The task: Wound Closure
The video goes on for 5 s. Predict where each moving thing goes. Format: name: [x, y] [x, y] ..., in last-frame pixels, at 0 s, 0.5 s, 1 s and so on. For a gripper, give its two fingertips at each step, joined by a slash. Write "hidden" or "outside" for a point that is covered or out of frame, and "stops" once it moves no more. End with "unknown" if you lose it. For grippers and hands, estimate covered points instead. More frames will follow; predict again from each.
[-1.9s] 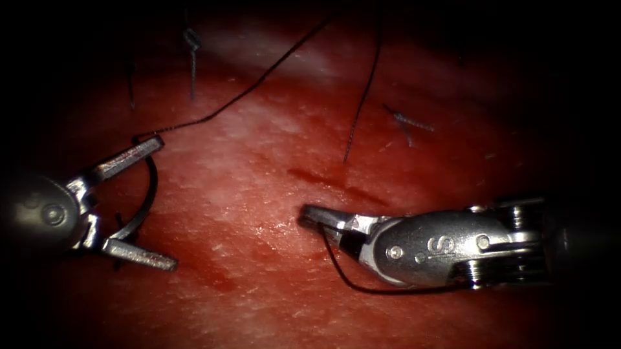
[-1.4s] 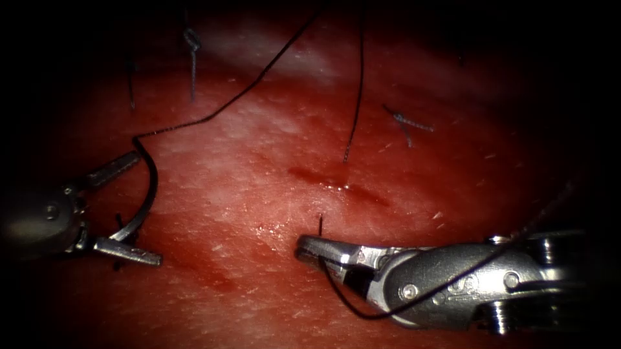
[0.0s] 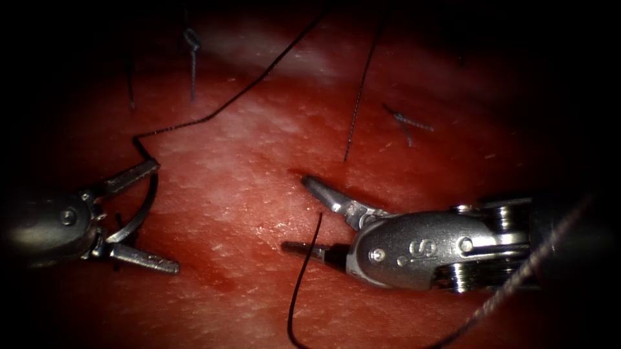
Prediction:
black suture thread: [349, 179] [337, 169] [287, 146] [294, 150] [300, 154] [296, 152] [291, 148] [285, 145] [281, 145] [277, 145] [300, 149]
right gripper: [304, 179]/[282, 246] [309, 239]/[305, 251] outside outside [325, 184]/[304, 251] [314, 234]/[298, 281] [300, 297]/[291, 319] [289, 338]/[286, 341] [291, 294]/[287, 300] [292, 249]/[289, 258] outside

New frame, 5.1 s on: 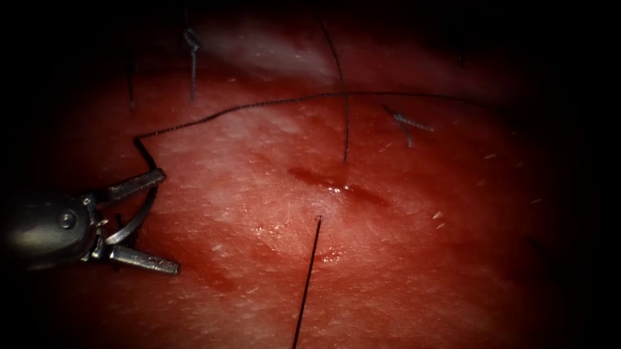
black suture thread: [306, 150] [306, 150] [316, 156] [323, 160] [314, 160] [306, 160] [306, 165] [320, 160] [338, 170] [343, 174] [337, 174]
left gripper: [164, 174]/[179, 269] [164, 174]/[179, 269] [164, 174]/[179, 269] [165, 175]/[179, 268] [167, 179]/[180, 266] [170, 182]/[181, 264] [172, 187]/[181, 266] stops
right gripper: outside [293, 318]/[274, 348] [305, 246]/[287, 294] [311, 200]/[295, 257] [296, 262]/[285, 295] [280, 324]/[276, 334] [401, 257]/[368, 333] [430, 158]/[390, 212] [394, 137]/[358, 173] [364, 138]/[339, 159] [339, 145]/[327, 156]

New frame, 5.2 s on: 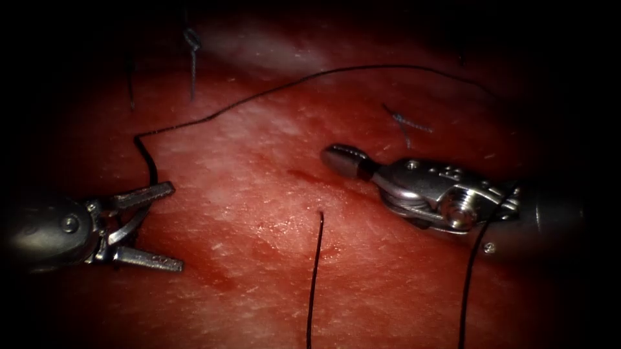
black suture thread: [335, 174] [337, 172] [339, 170] [340, 167] [319, 162] [303, 160] [303, 160] [305, 160] [303, 157] [281, 160] [277, 160]
left gripper: [172, 187]/[182, 266] [173, 188]/[183, 266] [173, 189]/[184, 266] [174, 189]/[184, 268] [202, 196]/[204, 279] [251, 246]/[242, 333] [266, 269]/[256, 348] [294, 333]/[286, 348] [322, 335]/[319, 348] [306, 258]/[305, 273] [298, 242]/[297, 258]
right gripper: [329, 148]/[323, 155] [340, 119]/[334, 126] [352, 89]/[346, 96] [361, 65]/[355, 73] [397, 40]/[367, 61] [468, 39]/[429, 67] [474, 50]/[436, 79] [460, 56]/[420, 89] [451, 63]/[410, 101] [432, 63]/[396, 142] [331, 107]/[310, 198]

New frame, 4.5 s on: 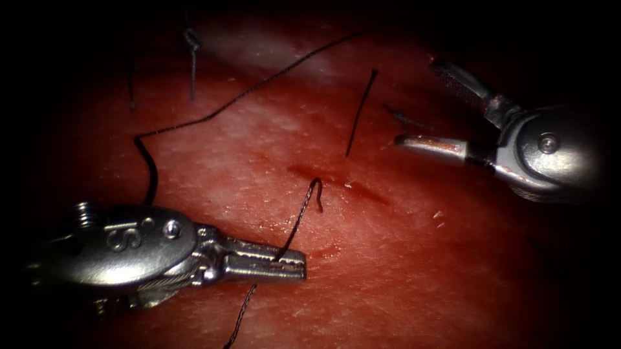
black suture thread: [281, 160] [277, 160] [273, 160] [310, 172] [324, 174] [325, 176] [325, 178] [330, 179] [330, 182] [344, 182] [343, 182]
left gripper: [306, 258]/[305, 273] [298, 242]/[297, 258] [290, 245]/[289, 260] [287, 252]/[287, 264] [279, 252]/[278, 268] [276, 258]/[275, 275] [275, 266]/[273, 282] [274, 271]/[273, 287] [275, 226]/[278, 326] [273, 244]/[277, 348] [274, 288]/[276, 348]
right gripper: [432, 63]/[396, 142] [331, 107]/[310, 198] [290, 118]/[285, 206] [242, 182]/[241, 212] [295, 136]/[297, 204] [289, 126]/[292, 207] [263, 133]/[265, 215] [236, 189]/[236, 206] [309, 157]/[308, 174] [386, 119]/[383, 134] [381, 123]/[378, 137]

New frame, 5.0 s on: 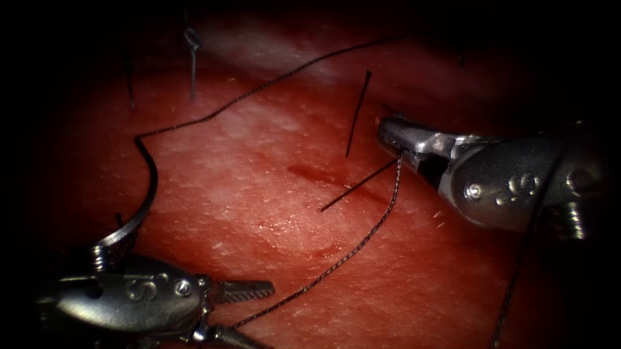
black suture thread: [343, 182] [333, 181] [326, 179] [330, 178] [325, 174] [318, 170] [312, 163] [310, 170] [312, 174] [315, 179] [299, 171]
left gripper: [274, 288]/[276, 348] [250, 251]/[251, 287] [233, 220]/[233, 236] [242, 216]/[242, 232] [221, 228]/[220, 243] [199, 238]/[198, 255] [200, 191]/[198, 207] [273, 102]/[276, 113] [307, 149]/[310, 161] [329, 188]/[331, 205] [303, 96]/[303, 112]
right gripper: [381, 123]/[378, 137] [392, 96]/[375, 151] [410, 86]/[387, 158] [451, 124]/[448, 138] [444, 100]/[441, 114] [425, 73]/[421, 85] [301, 98]/[299, 110] [306, 127]/[304, 139] [305, 111]/[303, 123] [319, 64]/[294, 138] [279, 119]/[264, 190]

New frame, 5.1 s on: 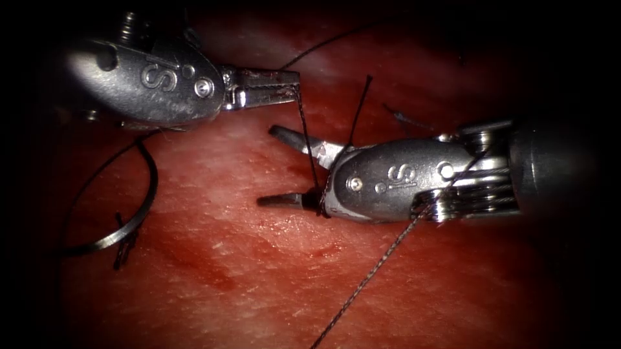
black suture thread: [296, 170] [288, 178] [290, 183] [303, 188] [310, 191] [315, 192] [315, 190] [310, 185] [305, 171] [315, 150] [320, 143]
left gripper: [298, 78]/[298, 94] [302, 102]/[301, 115] [311, 145]/[310, 156] [331, 187]/[329, 200] [340, 190]/[338, 202] [343, 179]/[341, 192] [333, 160]/[331, 173] [326, 117]/[325, 127] [327, 69]/[325, 77] outside outside
right gripper: [271, 130]/[258, 201] [262, 153]/[258, 220] [296, 145]/[288, 203] [337, 127]/[317, 187] [360, 120]/[332, 166] [372, 118]/[342, 147] [355, 124]/[340, 139] [346, 129]/[339, 135] [344, 143]/[335, 148] [337, 172]/[325, 176] [328, 200]/[316, 205]

